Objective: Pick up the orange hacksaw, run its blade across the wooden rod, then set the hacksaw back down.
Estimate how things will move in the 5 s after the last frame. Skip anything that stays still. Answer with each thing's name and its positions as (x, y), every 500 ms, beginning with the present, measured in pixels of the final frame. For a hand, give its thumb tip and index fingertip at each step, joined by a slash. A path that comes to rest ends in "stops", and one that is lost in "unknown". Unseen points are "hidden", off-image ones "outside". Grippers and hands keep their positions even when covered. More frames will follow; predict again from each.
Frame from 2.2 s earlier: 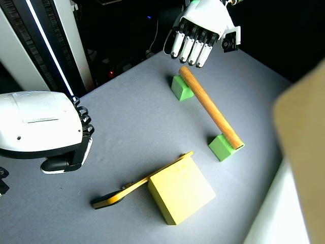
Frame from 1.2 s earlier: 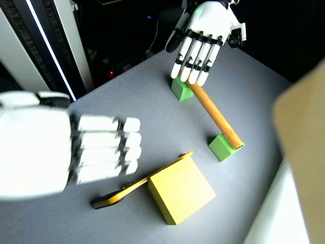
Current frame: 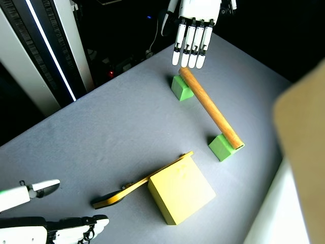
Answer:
orange hacksaw: (141, 182) (141, 182) (141, 182) (141, 182) (141, 182) (141, 182) (141, 182) (141, 182) (141, 182) (140, 179) (140, 174)
left robot hand: (59, 182)/(108, 220) (79, 191)/(124, 224) (109, 184)/(152, 216) (121, 180)/(164, 211) (123, 178)/(166, 210) (123, 177)/(165, 208) (123, 177)/(164, 207) (124, 176)/(163, 205) (128, 180)/(162, 205) (134, 190)/(160, 203) (137, 182)/(149, 183)
right robot hand: (163, 35)/(175, 65) (162, 43)/(176, 73) (165, 49)/(182, 79) (165, 51)/(182, 81) (165, 51)/(182, 81) stops

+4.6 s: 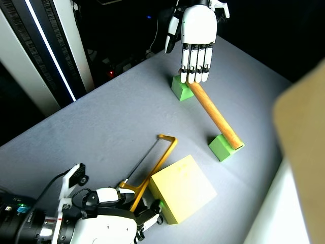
orange hacksaw: (139, 178) (140, 173) (137, 164) (162, 145) (187, 126) (196, 113) (195, 114) (197, 115) (208, 105) (216, 95) (200, 108)
left robot hand: (135, 194)/(159, 202) (137, 179)/(146, 178) (138, 161)/(149, 153) (158, 142)/(168, 136) (178, 124)/(187, 118) (189, 112)/(198, 108) (188, 113)/(198, 111) (187, 117)/(196, 116) (197, 108)/(205, 106) (205, 99)/(213, 97) (190, 112)/(197, 110)

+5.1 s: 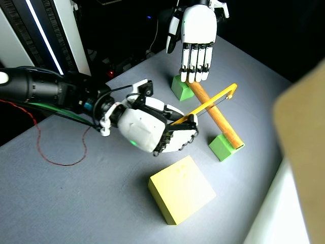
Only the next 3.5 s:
orange hacksaw: (196, 112) (176, 130) (154, 142) (142, 144) (139, 145) (142, 149) (144, 152) (144, 152)
left robot hand: (185, 116)/(191, 115) (163, 130)/(169, 131) (141, 140)/(147, 143) (129, 142)/(134, 145) (128, 135)/(138, 150) (132, 120)/(146, 166) (133, 98)/(164, 156) (131, 70)/(160, 96)
right robot hand: (168, 53)/(183, 82) (168, 53)/(183, 82) (168, 53)/(183, 82) (168, 53)/(183, 82) (167, 54)/(183, 83) (166, 55)/(182, 84) (169, 55)/(185, 85) (168, 46)/(181, 73)

